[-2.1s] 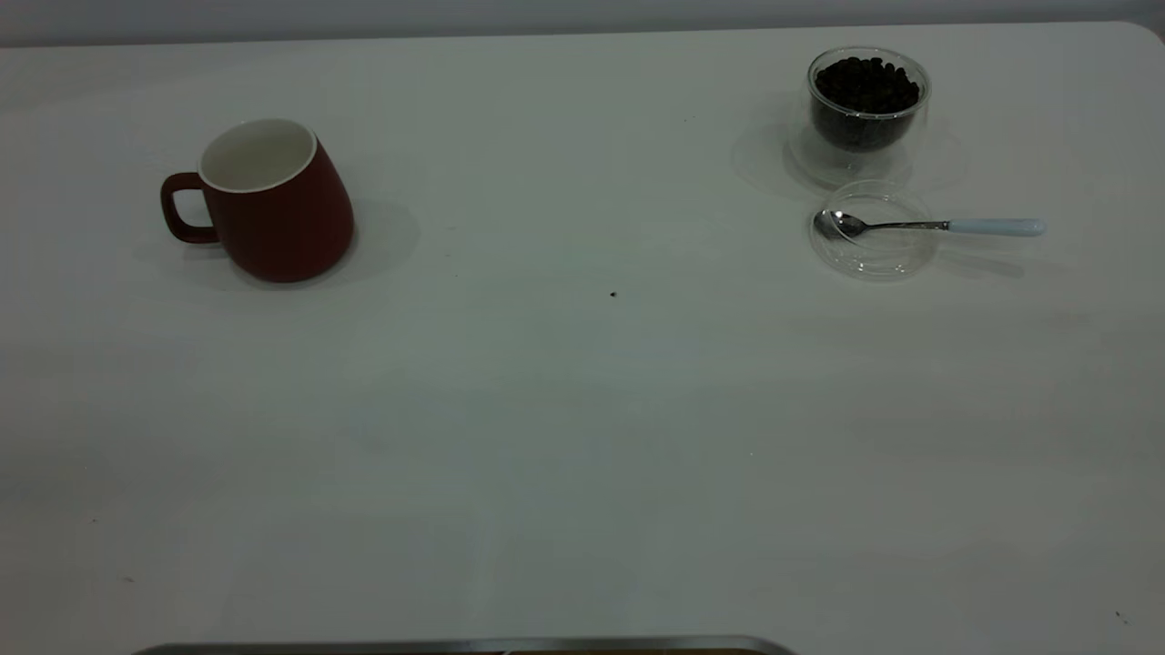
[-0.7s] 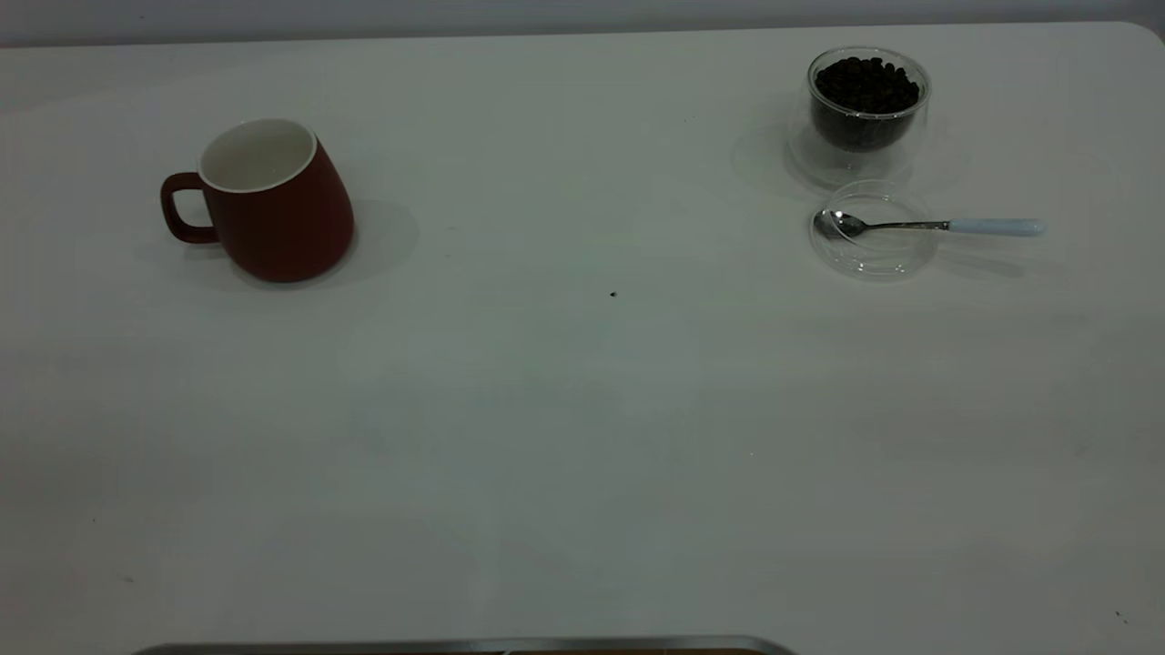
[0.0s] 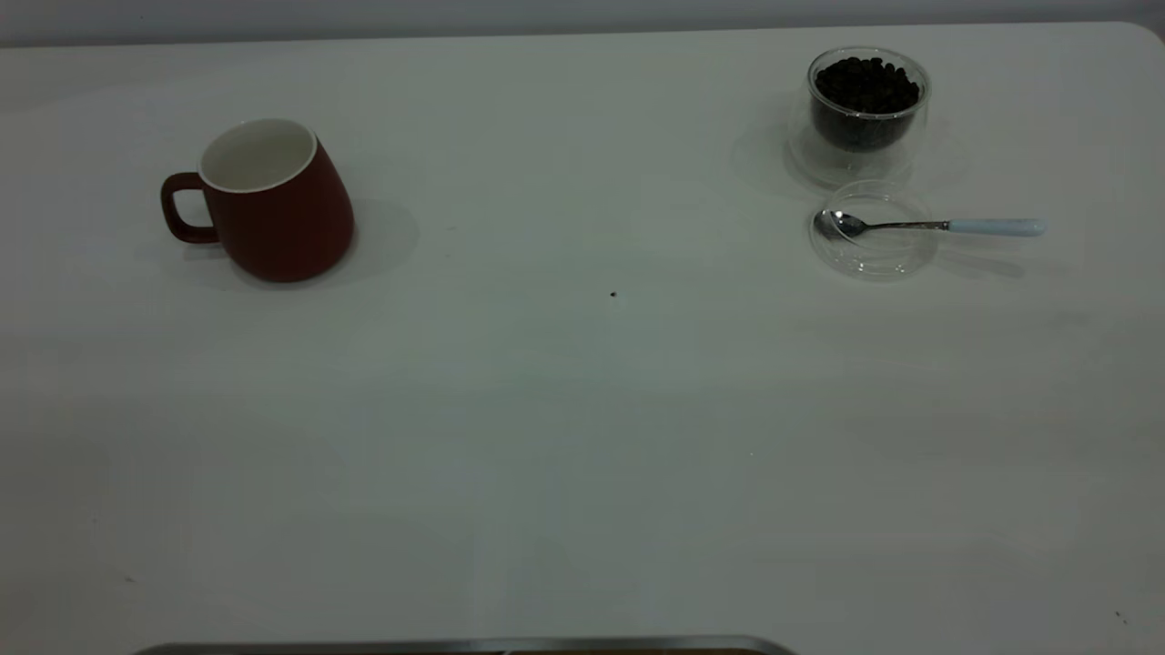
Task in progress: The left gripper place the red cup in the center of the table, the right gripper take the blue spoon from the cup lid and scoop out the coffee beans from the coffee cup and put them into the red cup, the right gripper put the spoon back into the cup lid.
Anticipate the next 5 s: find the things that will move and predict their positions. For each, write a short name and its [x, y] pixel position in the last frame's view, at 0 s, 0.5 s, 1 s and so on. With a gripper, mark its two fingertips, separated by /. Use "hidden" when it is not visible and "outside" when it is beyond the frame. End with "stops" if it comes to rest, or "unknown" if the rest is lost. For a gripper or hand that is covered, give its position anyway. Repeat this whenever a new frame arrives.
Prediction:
red cup: [269, 200] [269, 200] [269, 200] [269, 200] [269, 200] [269, 200] [272, 199] [284, 192] [354, 178] [424, 170] [455, 165]
robot's left gripper: outside outside outside outside outside/[27, 135] [93, 119]/[120, 176] [157, 125]/[181, 183] [184, 162]/[206, 220] [283, 182]/[299, 241] [359, 172]/[374, 234] [382, 166]/[397, 229]

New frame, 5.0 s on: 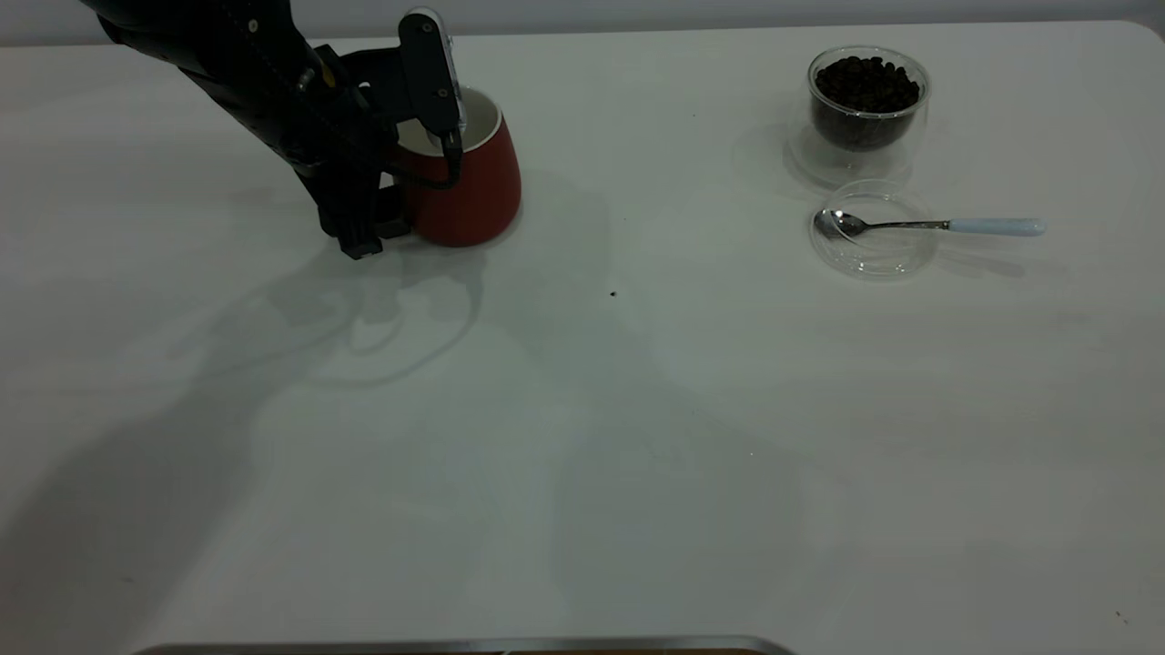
red cup: [451, 166] [492, 158] [501, 157] stops
robot's left gripper: [382, 166]/[396, 229] [424, 146]/[442, 211] [435, 158]/[458, 220] [365, 197]/[385, 255] [308, 51]/[329, 101] outside outside outside outside outside outside

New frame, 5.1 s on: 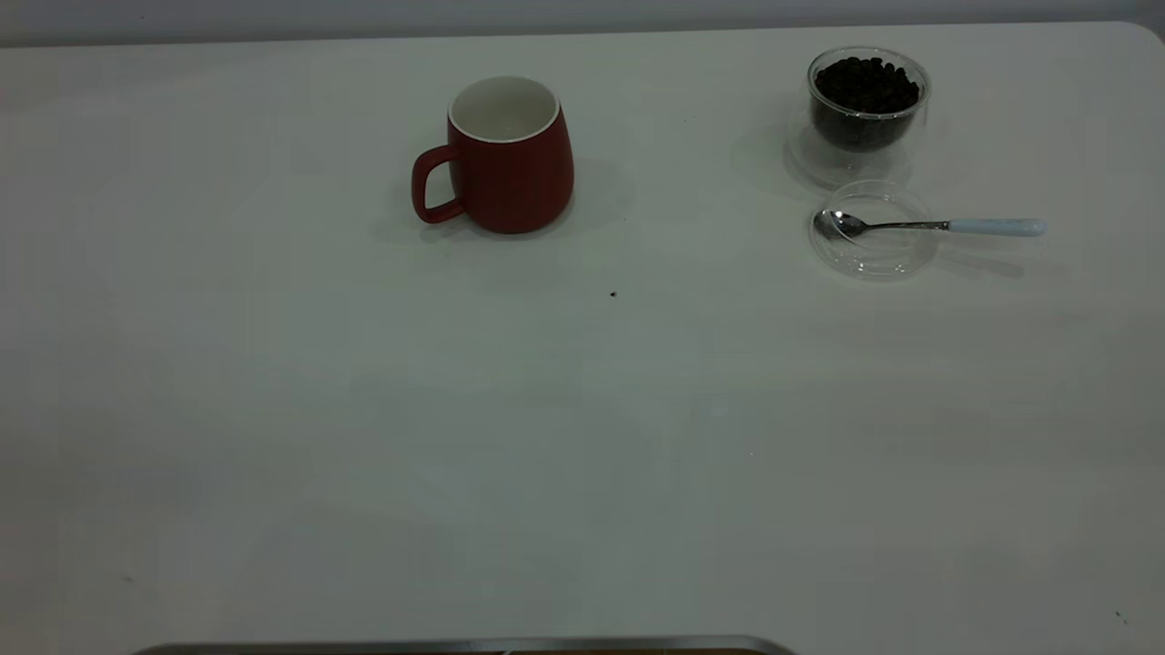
robot's right gripper: outside outside outside outside outside outside [1072, 37]/[1150, 86] [1105, 109]/[1139, 180] [1065, 175]/[1089, 237] [1042, 185]/[1065, 240] [1004, 184]/[1021, 239]

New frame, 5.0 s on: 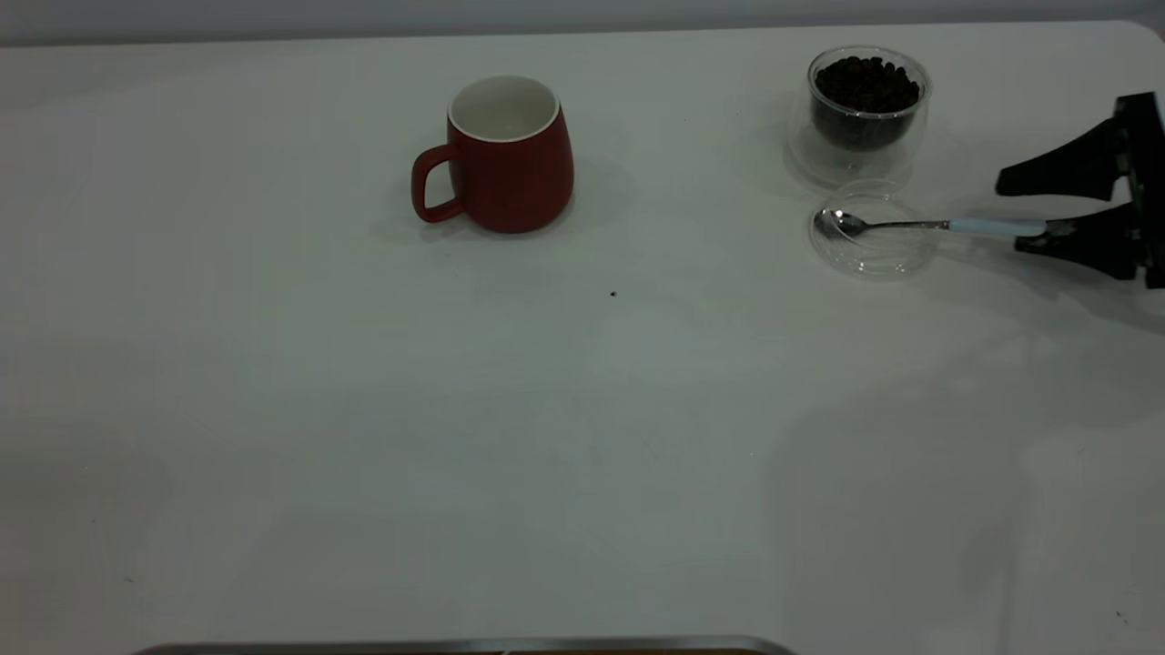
blue-handled metal spoon: [928, 226] [928, 226] [928, 226] [928, 226] [928, 226] [935, 208] [957, 164] [984, 99] [1005, 10] [979, 30] [964, 52]
robot's right gripper: [1004, 184]/[1021, 239] [977, 194]/[995, 250] [975, 202]/[992, 257] [975, 208]/[988, 251] [978, 215]/[985, 242] [976, 214]/[979, 226] [986, 207]/[989, 216] [1062, 42]/[1066, 51] outside outside [1002, 12]/[1010, 19]

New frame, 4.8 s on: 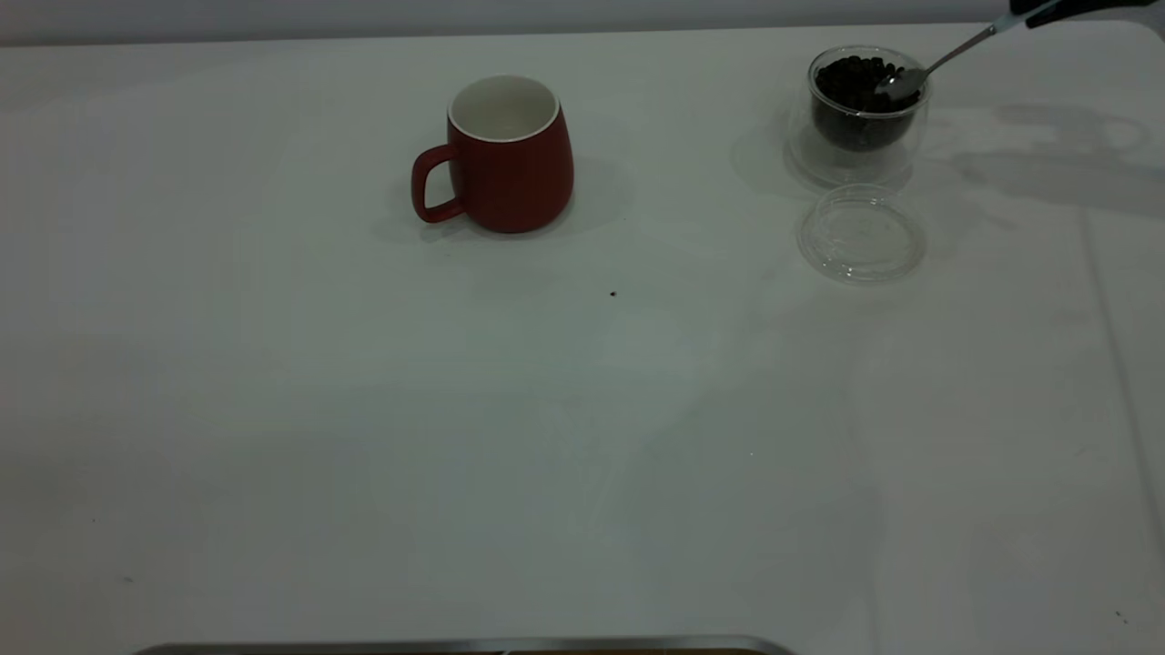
blue-handled metal spoon: [970, 44] [956, 65] [949, 75] [962, 72] [958, 77] [950, 79] [951, 78] [958, 69] [958, 56] [955, 45] [949, 35]
spoonful of coffee beans: [868, 84] [868, 84] [870, 84] [874, 86] [874, 86] [872, 87] [872, 87] [873, 85] [869, 77] [864, 67] [858, 55]
robot's right gripper: [1019, 4]/[1026, 12] [988, 42]/[996, 49] [984, 47]/[991, 54] [1001, 44]/[1007, 52] [997, 49]/[1002, 58] [989, 60]/[993, 70] [993, 56]/[998, 66] [1004, 50]/[1008, 60] [1005, 36]/[1008, 46] [1003, 26]/[1006, 37] [1001, 12]/[1004, 23]

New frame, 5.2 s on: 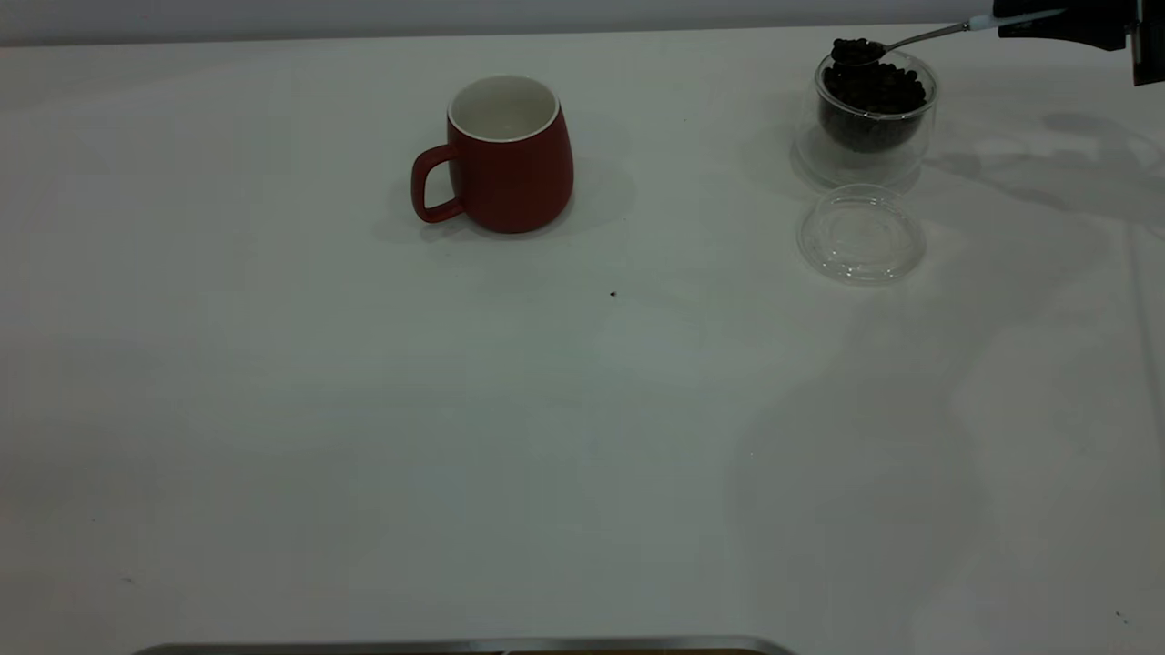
blue-handled metal spoon: [948, 31] hidden hidden hidden [592, 11] [587, 55] [603, 46] [592, 12] [580, 2] [730, 10] [910, 22]
spoonful of coffee beans: [857, 51] hidden hidden hidden [510, 17] [499, 78] hidden hidden hidden hidden hidden
robot's right gripper: [1001, 10]/[1003, 21] outside outside outside outside [648, 40]/[653, 49] [637, 16]/[644, 20] outside outside outside outside

